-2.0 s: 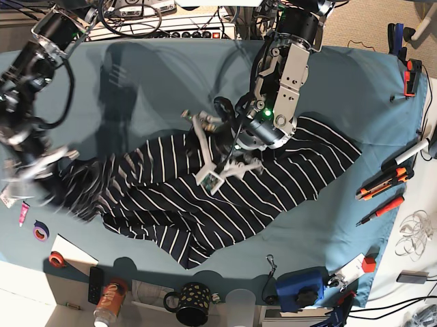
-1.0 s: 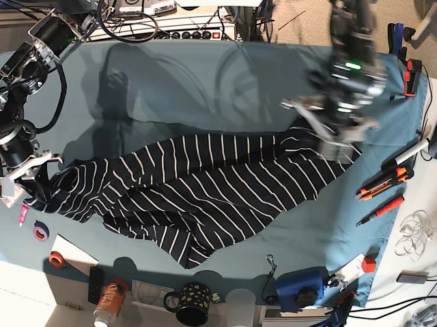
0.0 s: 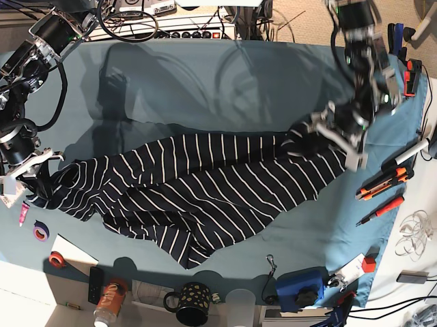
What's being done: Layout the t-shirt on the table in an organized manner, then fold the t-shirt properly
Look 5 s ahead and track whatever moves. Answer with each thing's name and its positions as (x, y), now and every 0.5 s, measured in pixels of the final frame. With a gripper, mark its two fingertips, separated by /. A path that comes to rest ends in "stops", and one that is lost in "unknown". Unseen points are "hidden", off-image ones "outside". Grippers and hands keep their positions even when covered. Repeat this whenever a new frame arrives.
navy striped t-shirt: (206, 188) (202, 207) (199, 210) (202, 208) (204, 205) (207, 203) (208, 202) (208, 202) (212, 198) (227, 179) (226, 179)
robot's left gripper: (323, 150)/(307, 152) (358, 214)/(356, 214) (371, 233)/(355, 235) (375, 229)/(357, 231) (351, 179)/(332, 180) (349, 172)/(332, 177) (320, 173)/(306, 178) (313, 167)/(312, 168) (342, 173)/(342, 173) (348, 130)/(347, 130) (375, 139)/(374, 138)
robot's right gripper: (54, 191)/(53, 191) (54, 191)/(53, 191) (50, 188)/(49, 188) (49, 190)/(48, 190) (49, 189)/(48, 189) (50, 187)/(49, 187) (50, 187)/(49, 187) (50, 189)/(48, 189) (53, 190)/(52, 190) (39, 150)/(37, 150) (50, 152)/(49, 153)

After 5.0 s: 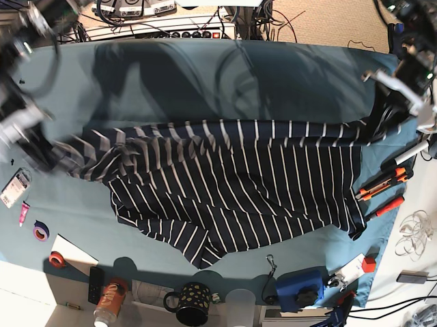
navy striped t-shirt: (226, 179) (217, 195) (217, 272) (240, 286) (235, 271) (230, 231) (229, 183) (228, 165) (226, 151) (225, 149) (225, 136)
robot's left gripper: (375, 139)/(374, 138) (367, 212)/(366, 212) outside outside (385, 285)/(384, 285) (384, 189)/(384, 189) (377, 118)/(376, 118) (374, 77)/(373, 77) (374, 76)/(373, 76) (374, 76)/(373, 75) (373, 70)/(373, 70)
robot's right gripper: (50, 152)/(49, 153) (78, 244)/(76, 244) outside outside (55, 313)/(54, 313) (70, 206)/(69, 206) (61, 127)/(60, 127) (76, 75)/(75, 75) (80, 46)/(80, 47) (87, 40)/(86, 40) (78, 50)/(77, 50)

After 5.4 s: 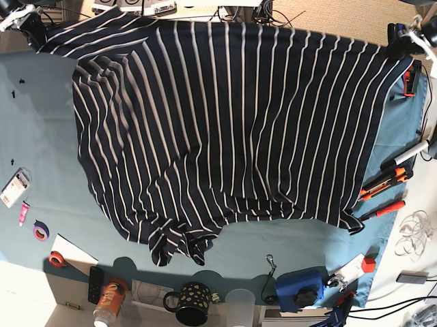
navy striped t-shirt: (225, 127) (221, 138) (219, 152) (217, 159) (217, 162) stops
robot's left gripper: (394, 59)/(394, 59) (399, 83)/(398, 82) (386, 125)/(385, 125) (375, 156)/(375, 155) (374, 167)/(373, 167) (383, 176)/(370, 175) (394, 178)/(378, 176) outside/(429, 139) outside/(427, 133) stops
robot's right gripper: (47, 38)/(46, 37) (42, 69)/(41, 69) (61, 96)/(60, 96) (65, 138)/(65, 138) (68, 138)/(67, 138) (74, 142)/(68, 141) (64, 159)/(54, 159) (37, 116)/(28, 114) (84, 99)/(78, 97) (97, 99)/(91, 97) (74, 91)/(68, 88)

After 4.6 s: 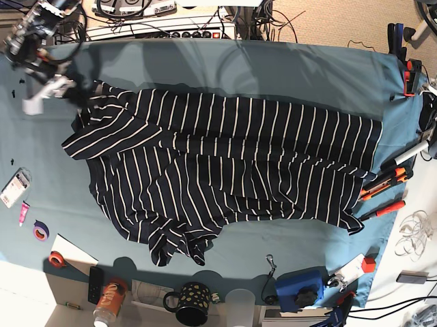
navy striped t-shirt: (216, 162) (216, 162) (216, 162) (216, 162) (216, 162) (216, 162) (216, 162) (213, 160) (210, 144) (210, 138) (210, 136)
robot's left gripper: outside/(427, 133) outside/(427, 133) (436, 134)/(423, 133) (378, 128)/(363, 127) (375, 142)/(364, 145) (398, 137)/(386, 140) (364, 137)/(356, 140) (358, 124)/(357, 125) (361, 96)/(360, 96) (359, 79)/(359, 79) (359, 76)/(358, 76)
robot's right gripper: (88, 101)/(82, 98) (86, 92)/(80, 88) (112, 96)/(105, 95) (114, 98)/(107, 97) (114, 98)/(107, 97) (114, 99)/(107, 97) (111, 100)/(107, 99) (90, 102)/(88, 102) (72, 82)/(71, 82) (72, 76)/(70, 76) (73, 74)/(72, 73)

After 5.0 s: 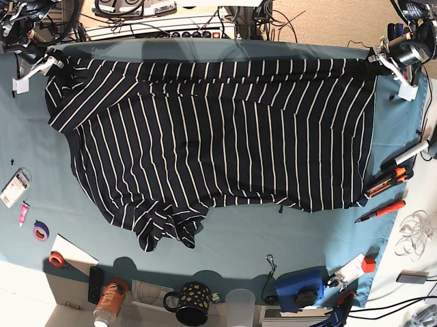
robot's left gripper: (359, 76)/(358, 76) (365, 72)/(364, 72) (367, 72)/(359, 72) (392, 96)/(381, 93) (408, 125)/(395, 123) (419, 132)/(405, 131) (436, 120)/(423, 119) (436, 121)/(423, 120) (436, 121)/(423, 120) (433, 125)/(420, 124) (431, 127)/(418, 125)
robot's right gripper: (73, 74)/(72, 73) (62, 83)/(61, 83) (71, 82)/(67, 80) (50, 87)/(46, 85) (25, 134)/(21, 132) (63, 167)/(55, 166) (54, 152)/(45, 155) (89, 75)/(80, 76) (94, 71)/(85, 72) (98, 71)/(89, 73) (107, 77)/(107, 78)

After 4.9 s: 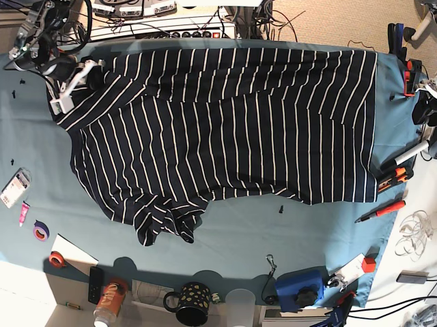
robot's right gripper: (108, 76)/(106, 76) (101, 92)/(100, 92) (102, 89)/(93, 92) (105, 121)/(95, 124) (121, 146)/(110, 150) (59, 112)/(58, 112) (80, 107)/(80, 107) (134, 118)/(133, 118) (125, 155)/(125, 155) (79, 136)/(79, 136) (71, 84)/(59, 83)

